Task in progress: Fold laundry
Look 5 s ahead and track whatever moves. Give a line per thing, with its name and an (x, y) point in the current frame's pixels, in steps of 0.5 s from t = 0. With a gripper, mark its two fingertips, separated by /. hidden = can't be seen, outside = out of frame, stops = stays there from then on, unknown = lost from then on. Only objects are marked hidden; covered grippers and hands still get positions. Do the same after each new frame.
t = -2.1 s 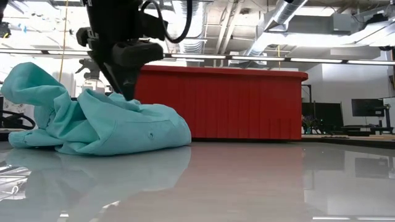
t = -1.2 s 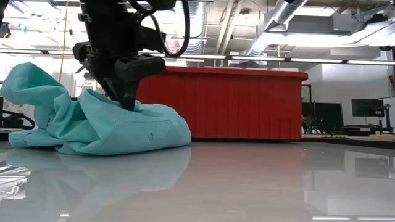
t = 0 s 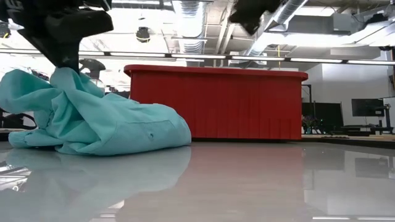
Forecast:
teal shirt: (90, 117) (89, 117) (88, 116) (85, 115) (80, 115) (80, 118) stops
robot's left gripper: (74, 75)/(74, 75) (69, 71)/(69, 71) (64, 71)/(64, 71) (42, 70)/(42, 70) (23, 69)/(23, 69) outside outside outside outside outside (1, 60)/(1, 60)
robot's right gripper: (231, 8)/(226, 20) (178, 21)/(177, 30) (122, 62)/(124, 68) (108, 95)/(110, 100) (111, 100)/(113, 105) (113, 107)/(115, 111) (115, 113)/(117, 116) (115, 114)/(117, 117) (116, 116)/(118, 119) stops

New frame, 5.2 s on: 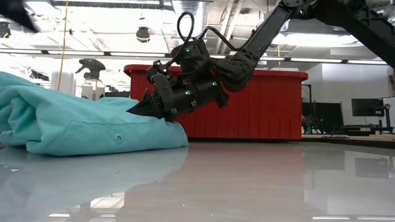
teal shirt: (80, 121) (81, 121) (85, 125) (88, 128) (89, 131) (90, 132) (88, 129) (88, 128) (91, 131) stops
robot's left gripper: (46, 26)/(46, 26) (101, 37)/(101, 37) (83, 111)/(83, 111) (81, 121)/(81, 121) (88, 131)/(88, 131) (86, 133)/(86, 133) (100, 118)/(100, 118) (104, 81)/(104, 81) (81, 135)/(81, 135) stops
robot's right gripper: (117, 118)/(119, 121) (118, 119)/(120, 122) (118, 119)/(120, 123) (124, 74)/(126, 79) (106, 84)/(109, 88) (110, 112)/(114, 115) (110, 132)/(114, 134) (110, 120)/(114, 123) (110, 116)/(113, 119) (92, 68)/(96, 73) (81, 134)/(87, 134)

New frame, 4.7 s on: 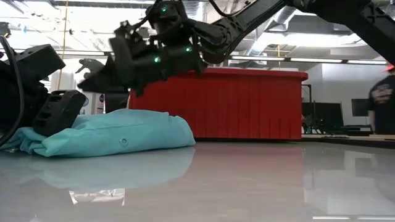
robot's left gripper: (82, 134)/(82, 134) (82, 133)/(82, 133) (102, 78)/(102, 78) (121, 29)/(121, 29) (128, 35)/(128, 35) (106, 77)/(106, 77) (71, 125)/(71, 125) (88, 77)/(88, 77) (146, 51)/(146, 51) (198, 80)/(198, 80) (190, 54)/(190, 54)
robot's right gripper: (83, 85)/(88, 88) (82, 142)/(88, 142) (80, 136)/(86, 136) (90, 77)/(95, 80) outside outside outside outside outside outside outside

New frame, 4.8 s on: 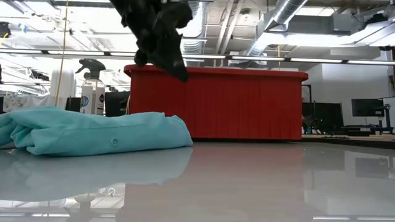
teal shirt: (90, 131) (90, 131) (90, 131) (84, 131) (70, 130) (63, 129) (64, 129) (62, 129) (56, 128) stops
robot's left gripper: (187, 78)/(187, 78) (177, 54)/(177, 54) (155, 100)/(155, 100) (140, 135)/(140, 135) (95, 136)/(95, 136) (109, 113)/(109, 113) (130, 90)/(130, 90) (113, 144)/(113, 144) (105, 122)/(105, 122) (45, 101)/(45, 101) outside

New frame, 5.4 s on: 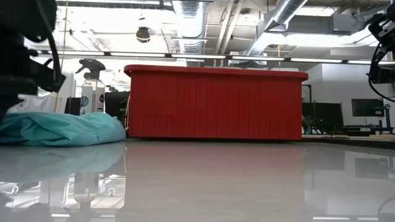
robot's left gripper: outside (37, 134)/(37, 134) (49, 128)/(49, 128) (82, 87)/(82, 87) outside (168, 6)/(170, 5) (193, 14)/(194, 13) (203, 44)/(206, 46) (222, 67)/(224, 67) (243, 77)/(244, 79) (242, 80)/(242, 80)
robot's right gripper: outside outside outside outside/(391, 8) outside outside (311, 2)/(309, 6) (316, 22)/(313, 26) stops

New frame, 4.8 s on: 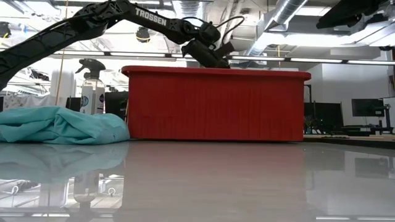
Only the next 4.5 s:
white cloth: hidden hidden hidden hidden (220, 20) hidden hidden (225, 72) (207, 101) (187, 149)
robot's left gripper: (242, 81)/(242, 82) (243, 80)/(243, 81) (244, 90)/(244, 91) (242, 70)/(242, 70) outside outside outside (234, 2)/(234, 2) (199, 71)/(199, 71) (140, 75)/(119, 52)
robot's right gripper: (317, 24)/(314, 29) (317, 24)/(314, 29) (317, 24)/(314, 29) (317, 25)/(315, 29) (310, 24)/(314, 27) (290, 11)/(292, 14) (287, 18)/(285, 24) (307, 5)/(303, 16) (320, 14)/(310, 27) (272, 88)/(266, 96)

